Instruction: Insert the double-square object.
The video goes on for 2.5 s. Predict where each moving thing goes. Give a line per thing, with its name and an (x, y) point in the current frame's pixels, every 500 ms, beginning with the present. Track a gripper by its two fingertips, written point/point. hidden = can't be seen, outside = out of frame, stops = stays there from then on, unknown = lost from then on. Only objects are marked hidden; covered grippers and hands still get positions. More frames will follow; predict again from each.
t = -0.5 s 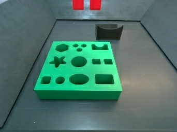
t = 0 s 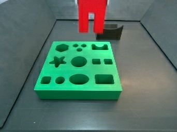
red double-square peg: (92, 13) (95, 29) (93, 39) (96, 44) (99, 48) (101, 52)
robot gripper: (77, 4)/(108, 5) (81, 26)/(108, 28) (81, 38)/(106, 39) (84, 43)/(109, 44) (87, 47)/(111, 48) (89, 52)/(113, 53)

